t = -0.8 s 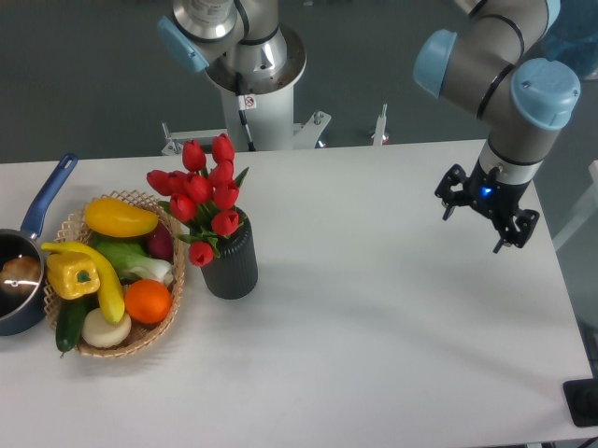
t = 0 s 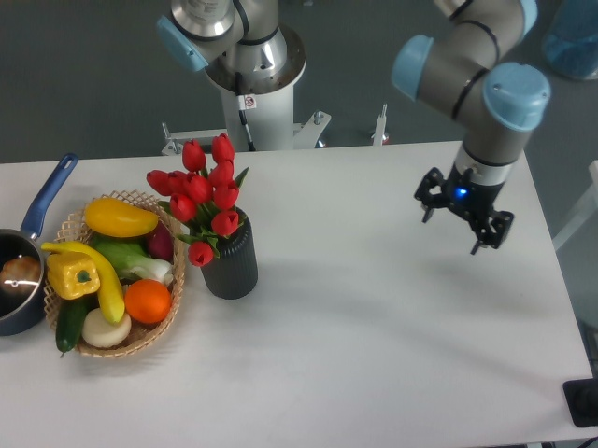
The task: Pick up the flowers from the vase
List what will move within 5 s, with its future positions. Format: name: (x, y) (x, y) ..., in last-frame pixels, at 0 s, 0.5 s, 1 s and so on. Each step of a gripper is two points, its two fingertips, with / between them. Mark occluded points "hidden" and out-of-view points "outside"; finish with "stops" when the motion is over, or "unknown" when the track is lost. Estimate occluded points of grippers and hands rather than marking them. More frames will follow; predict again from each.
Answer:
black ribbed vase: (227, 256) (227, 256) (227, 256) (227, 256) (227, 256) (227, 256) (227, 256) (227, 257) (222, 256) (212, 254) (212, 254)
gripper: (477, 248)/(432, 219) (432, 240)/(390, 212) (384, 235)/(343, 206) (341, 239)/(302, 206) (293, 240)/(258, 201) (265, 227)/(233, 186) (242, 233)/(211, 190) (232, 235)/(201, 191) (222, 238)/(196, 200) (208, 221)/(207, 220) (213, 220)/(213, 220)

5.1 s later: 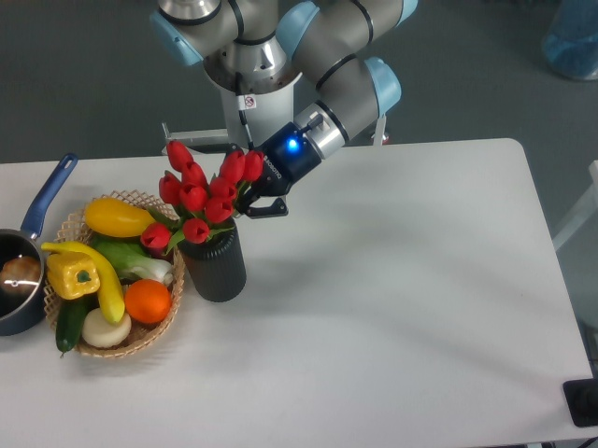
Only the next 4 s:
red tulip bouquet: (201, 200) (198, 175) (195, 145) (198, 117) (232, 97) (317, 112) (391, 170) (389, 200) (388, 230)
gripper: (212, 218)/(212, 218) (206, 197)/(206, 197) (203, 166)/(203, 166) (200, 144)/(200, 144) (210, 120)/(210, 120) (339, 130)/(339, 130) (386, 179)/(386, 179) (404, 200)/(404, 200) (415, 211)/(415, 211)

